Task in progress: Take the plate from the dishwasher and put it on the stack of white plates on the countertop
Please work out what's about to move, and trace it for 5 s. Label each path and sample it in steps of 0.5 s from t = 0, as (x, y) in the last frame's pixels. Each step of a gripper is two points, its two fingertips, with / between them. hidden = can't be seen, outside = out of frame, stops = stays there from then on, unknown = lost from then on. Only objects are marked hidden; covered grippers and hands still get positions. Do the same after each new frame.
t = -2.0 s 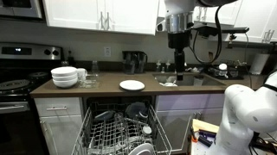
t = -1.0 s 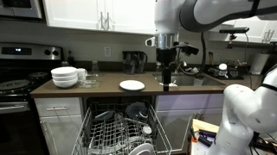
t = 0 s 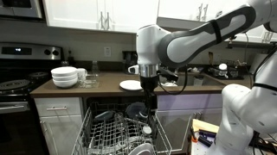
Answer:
gripper: (148, 104)/(152, 114) (141, 113)/(144, 125) (137, 128)/(141, 141) (137, 137)/(142, 149) (136, 138)/(142, 149) (136, 144)/(143, 153) (137, 147)/(141, 151) (138, 148)/(140, 149) (139, 148)/(139, 148) (138, 148)/(142, 151) (140, 149)/(140, 150)

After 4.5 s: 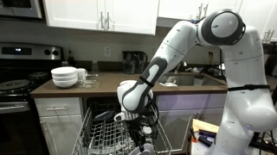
white plate: (141, 153) (141, 153) (141, 153) (139, 153) (138, 151) (137, 148) (138, 148) (136, 146) (132, 137) (131, 132) (131, 131)
gripper: (138, 148)/(142, 151) (140, 149)/(140, 149) (140, 148)/(140, 149) (139, 147)/(140, 147) (139, 144)/(140, 144) (139, 140)/(140, 140) (141, 140)/(141, 140) (139, 138)/(140, 138) (134, 129)/(134, 130) stops

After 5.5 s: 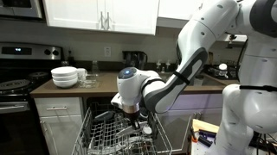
white plate: (132, 129) (131, 121) (130, 111) (130, 108) (131, 106) (131, 105) (132, 103) (133, 93) (131, 84) stops
gripper: (134, 127)/(134, 128) (132, 120)/(133, 121) (132, 112)/(132, 113) (134, 105)/(134, 106) (136, 105)/(136, 106) (138, 105)/(137, 106) (140, 99)/(140, 100) (133, 94)/(133, 95) (136, 88)/(136, 89) stops

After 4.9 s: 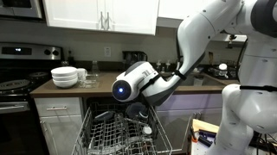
gripper: (137, 88)/(137, 89) (134, 87)/(134, 88) (132, 86)/(132, 86) (131, 86)/(130, 87) (131, 88)/(131, 89) (132, 87)/(132, 87) (131, 85)/(131, 86) (130, 85)/(130, 86) (129, 87)/(129, 88) (130, 86)/(130, 87) (130, 84)/(129, 88)

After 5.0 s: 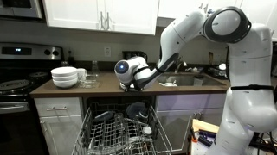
gripper: (130, 84)/(129, 88) (129, 81)/(127, 88) (130, 79)/(127, 89) (133, 78)/(131, 88) (133, 78)/(132, 89) (132, 78)/(131, 88) (132, 77)/(130, 87) (130, 78)/(128, 88) (128, 78)/(126, 88) (126, 75)/(123, 86) (127, 71)/(123, 82)

